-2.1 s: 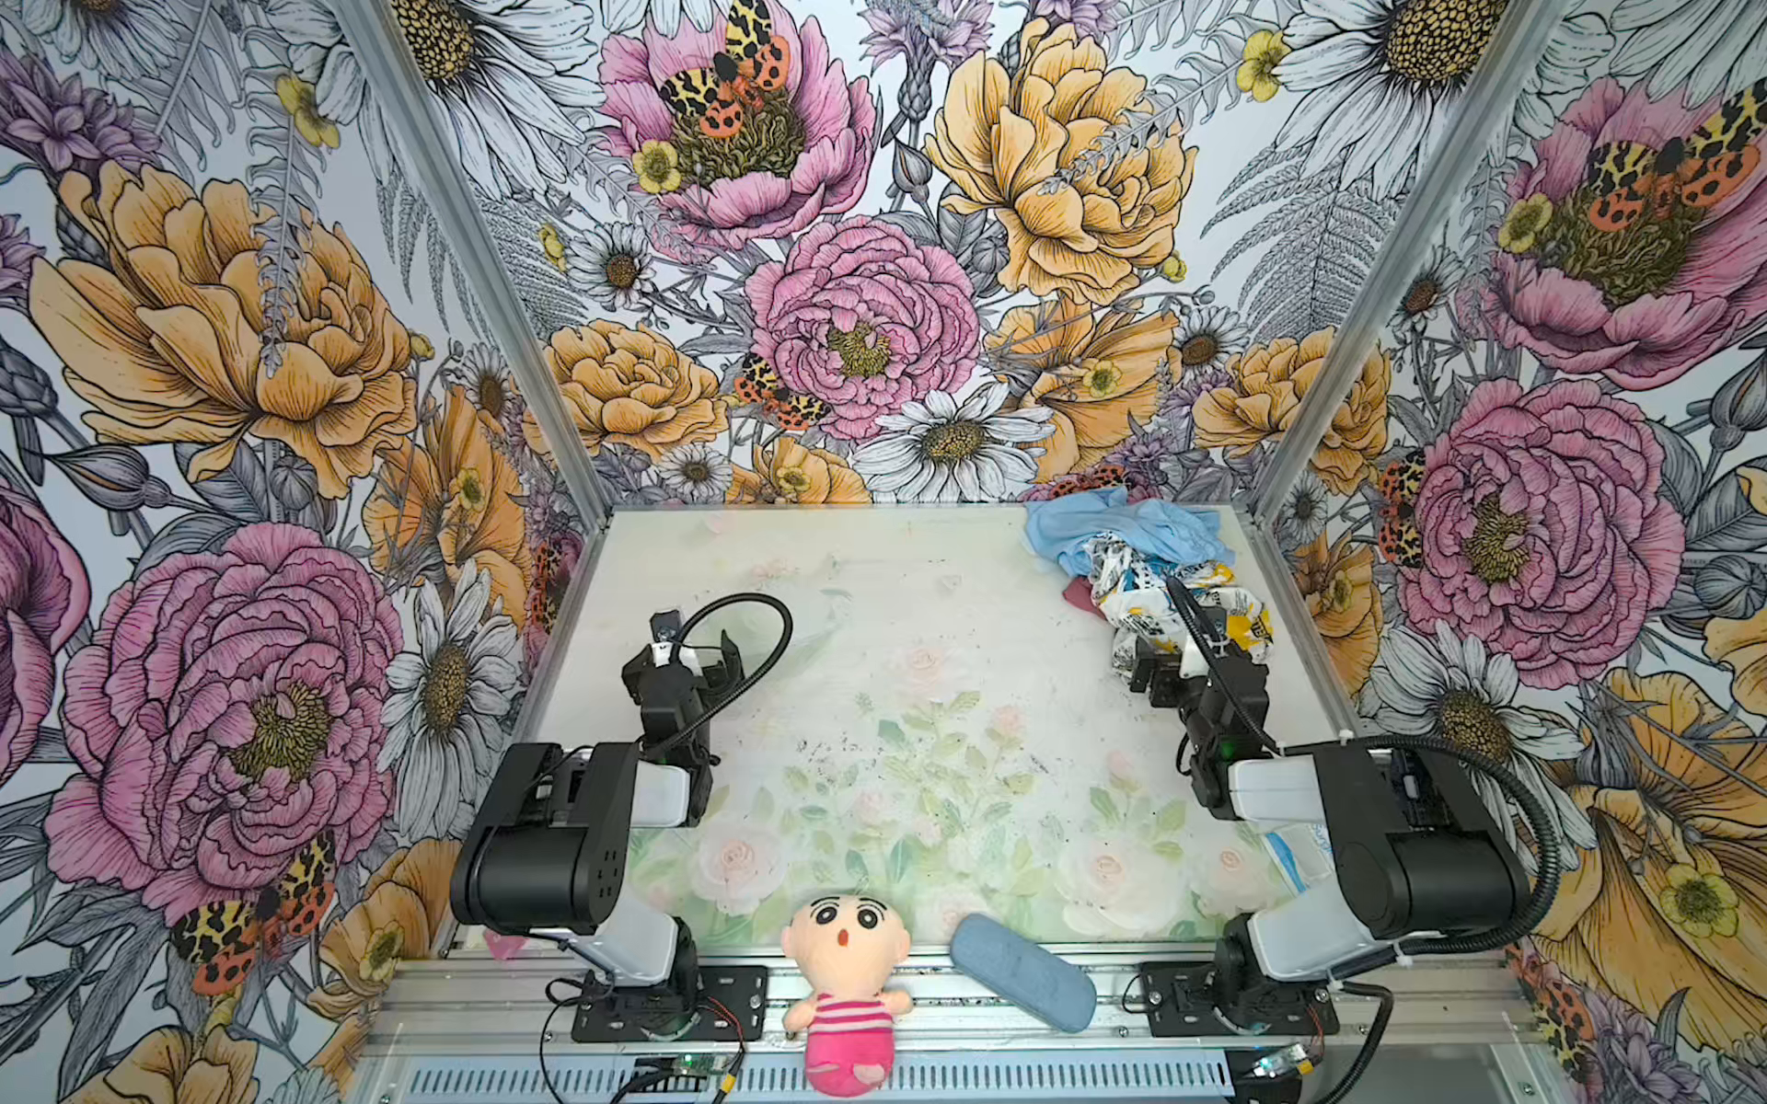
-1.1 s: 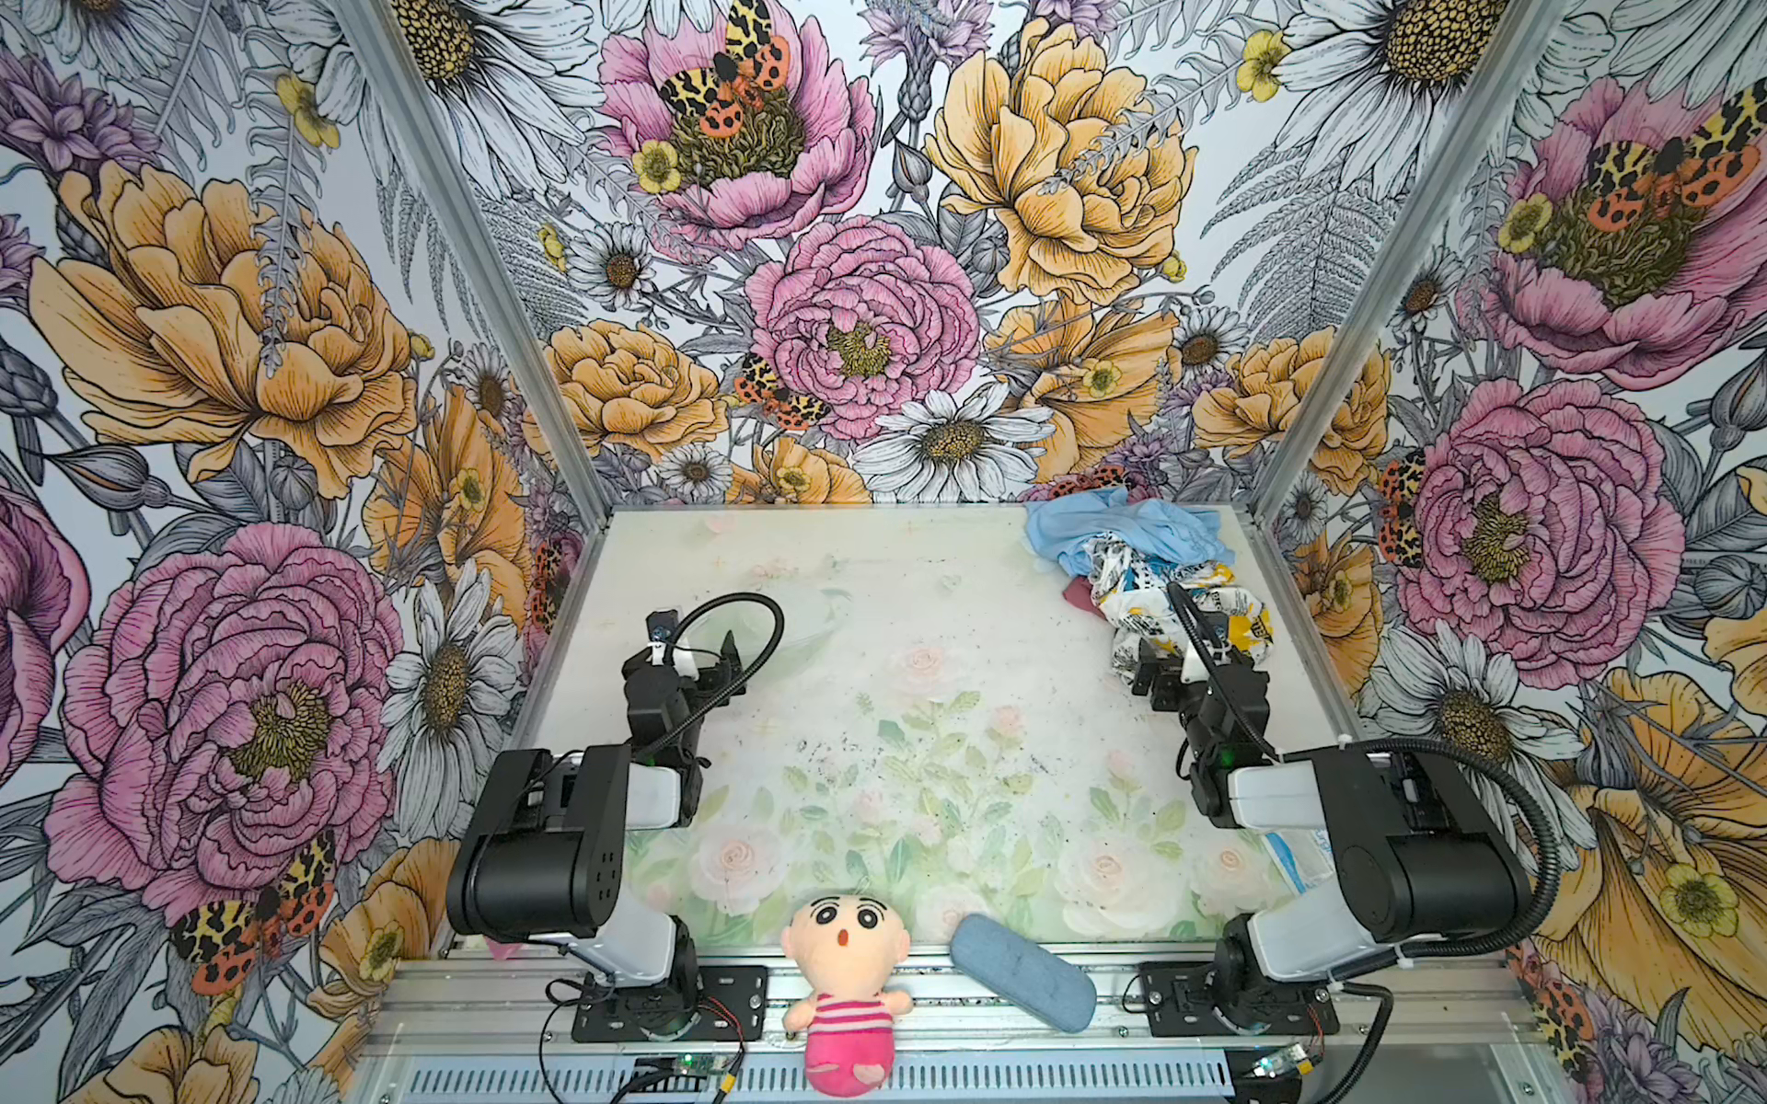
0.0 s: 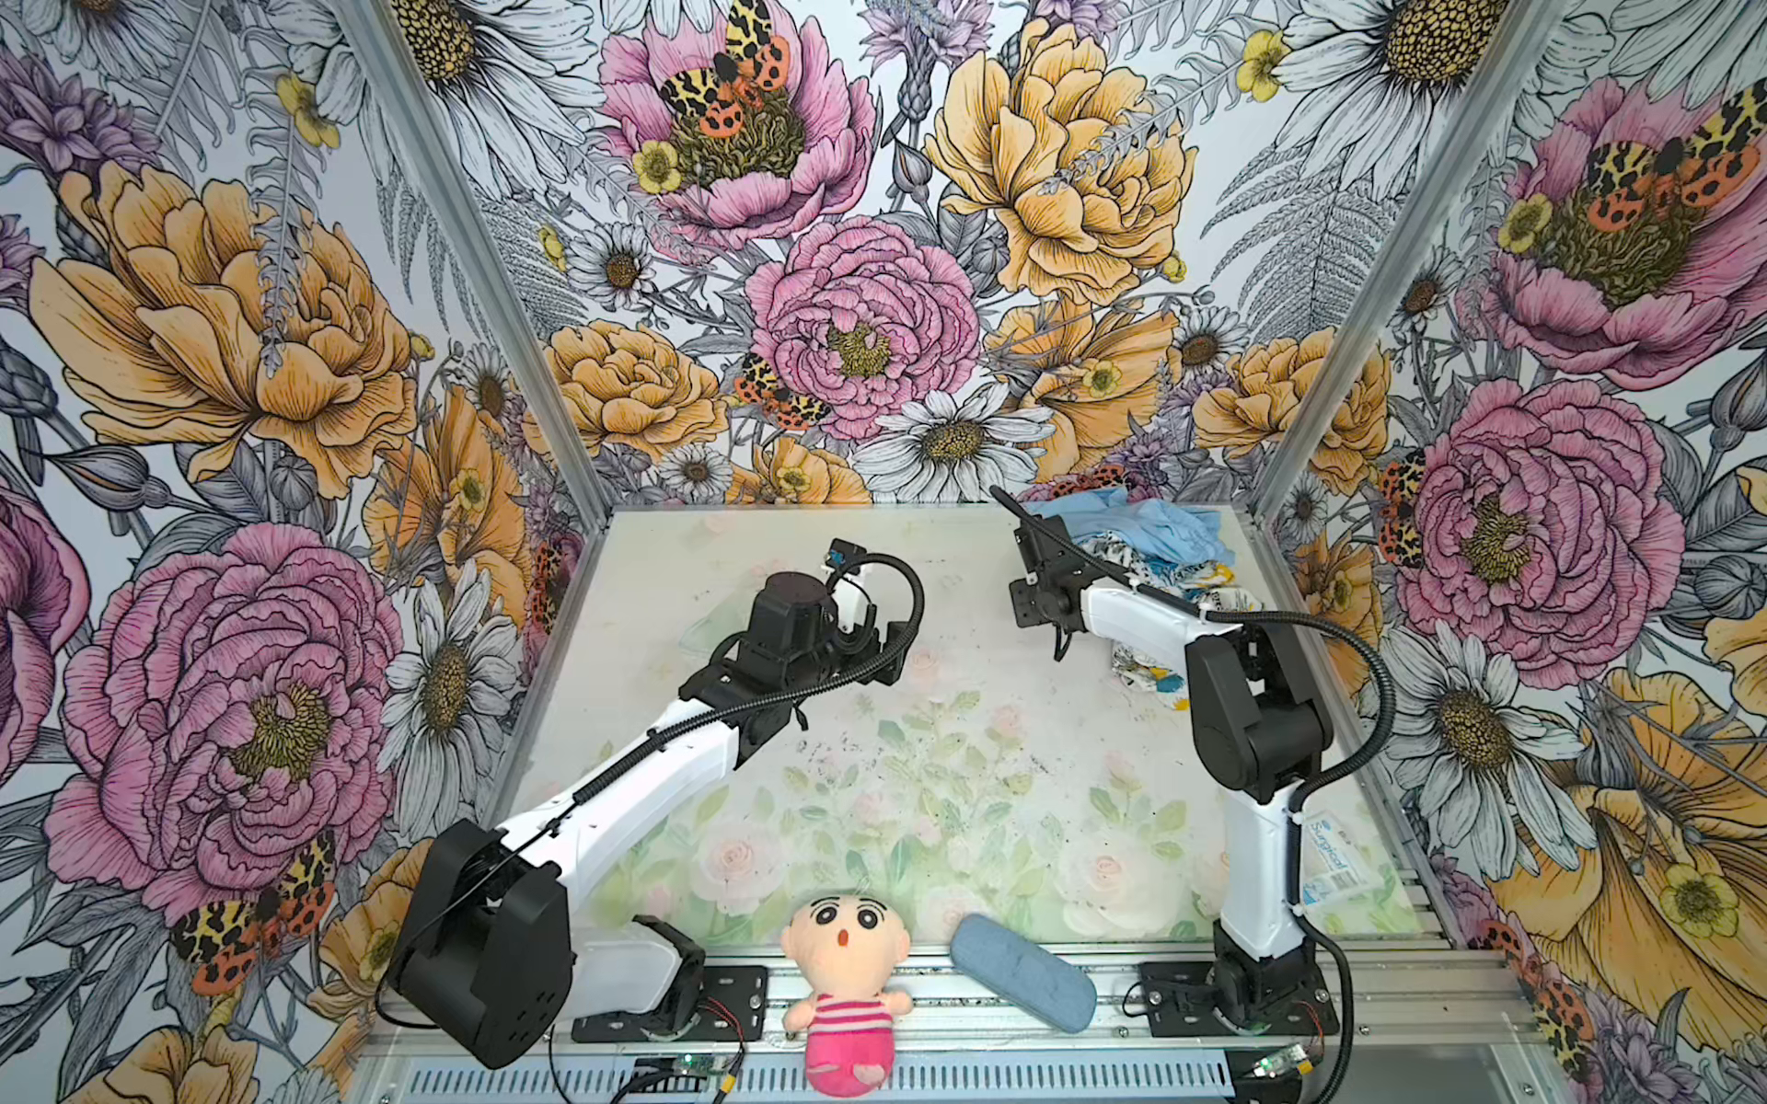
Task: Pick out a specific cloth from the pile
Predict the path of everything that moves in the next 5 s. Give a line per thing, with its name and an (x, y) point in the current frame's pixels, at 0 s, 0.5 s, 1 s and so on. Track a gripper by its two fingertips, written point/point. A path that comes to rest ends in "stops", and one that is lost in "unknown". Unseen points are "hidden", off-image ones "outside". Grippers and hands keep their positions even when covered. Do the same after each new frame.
dusty red cloth: (1093, 588) (1093, 588) (1093, 588) (1093, 588) (1090, 572) (1104, 533) (1120, 476) (875, 512) (847, 578) (864, 607) (875, 610)
left gripper: (886, 613)/(914, 627) (886, 607)/(916, 620) (888, 606)/(917, 620) (889, 609)/(917, 623) (890, 614)/(918, 628) (887, 620)/(917, 633) (864, 624)/(902, 634) (725, 634)/(780, 627) (709, 623)/(751, 621) (761, 568)/(776, 574) (786, 560)/(797, 567)
right gripper: (1016, 613)/(1044, 599) (1022, 609)/(1052, 597) (1033, 603)/(1062, 593) (1042, 600)/(1066, 592) (1058, 552)/(1076, 548) (1078, 451)/(1094, 448) (1079, 323)/(1092, 312) (895, 377)/(905, 369) (876, 511)/(883, 500) (942, 628)/(943, 607) (971, 678)/(966, 652)

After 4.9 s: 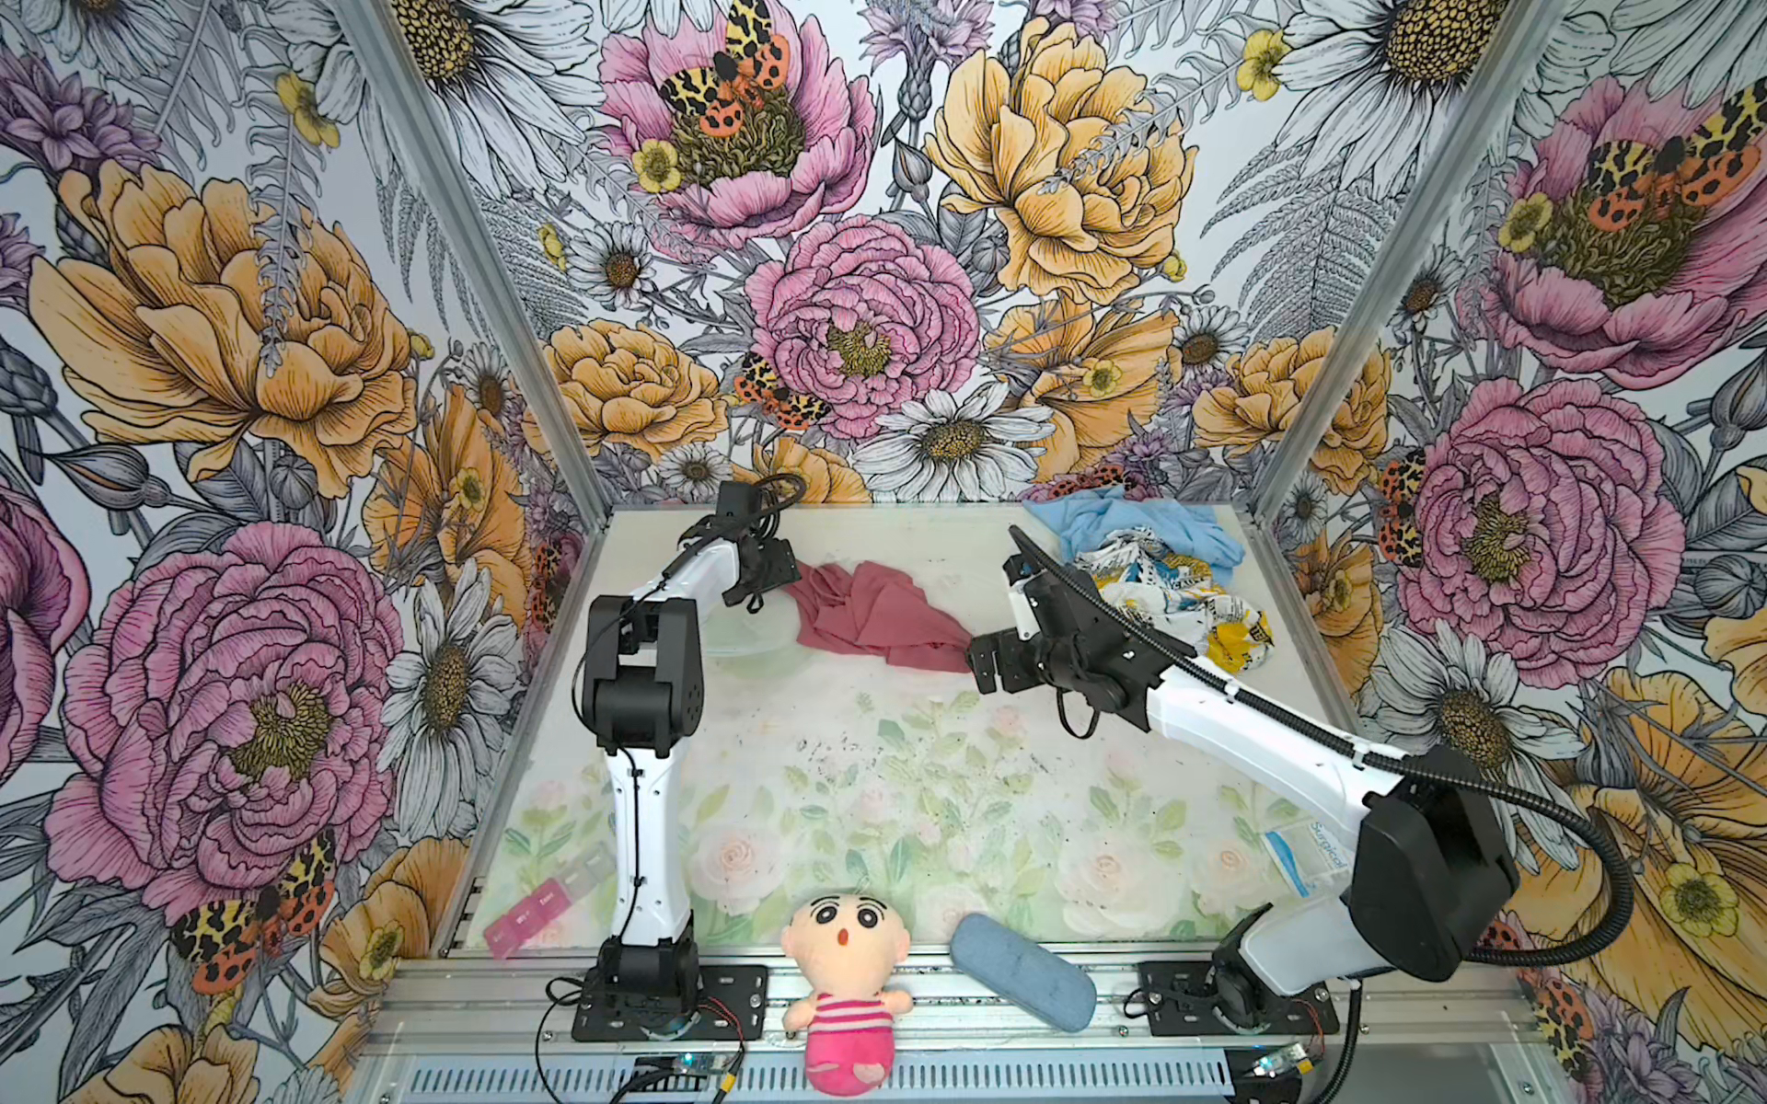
dusty red cloth: (878, 613) (867, 604) (855, 595) (743, 485) (728, 524) (717, 565) (706, 587) (713, 602) stops
left gripper: (787, 566)/(798, 574) (782, 543)/(794, 549) (777, 521)/(790, 524) (705, 351)/(721, 353) (685, 373)/(702, 374) (642, 439)/(659, 437) (638, 479)/(654, 477) (700, 524)/(717, 521) (682, 596)/(699, 592) (669, 621)/(689, 611) (675, 600)/(699, 589)
right gripper: (972, 676)/(969, 651) (968, 684)/(959, 653) (964, 691)/(949, 654) (961, 686)/(940, 643) (959, 682)/(937, 636) (954, 684)/(932, 638) stops

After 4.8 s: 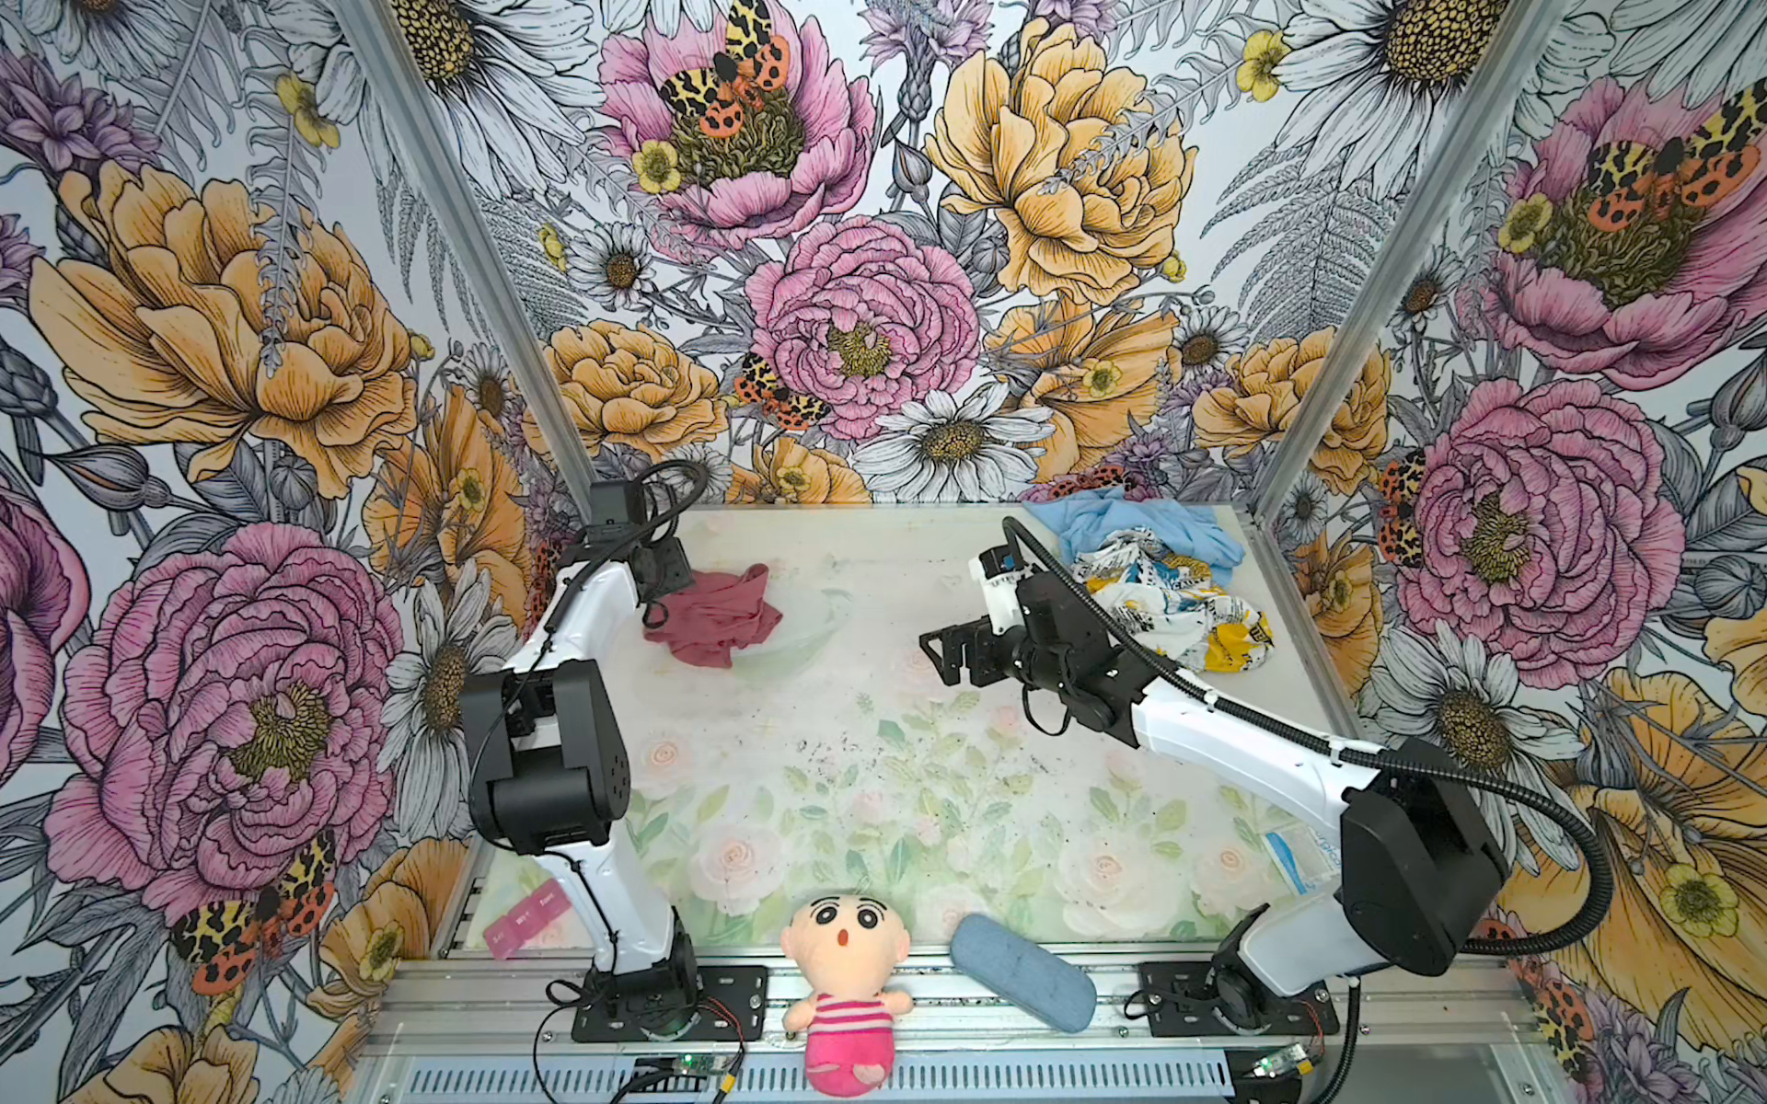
dusty red cloth: (715, 615) (719, 615) (723, 607) (730, 592) (737, 579) stops
left gripper: (663, 593)/(685, 585) (700, 612)/(726, 595) (712, 604)/(740, 588) (717, 587)/(743, 574) (724, 576)/(750, 565) (731, 574)/(761, 563) (732, 558)/(766, 548) (709, 572)/(758, 566) (636, 655)/(722, 638) (596, 700)/(684, 668) (629, 660)/(711, 643)
right gripper: (944, 679)/(922, 638) (944, 685)/(922, 642) (953, 690)/(928, 646) (958, 687)/(935, 641) (961, 686)/(938, 640) (960, 687)/(936, 643) (965, 676)/(941, 632) (1007, 640)/(983, 596) (1078, 627)/(1066, 576) (1155, 686)/(1172, 631) (1154, 704)/(1177, 655)

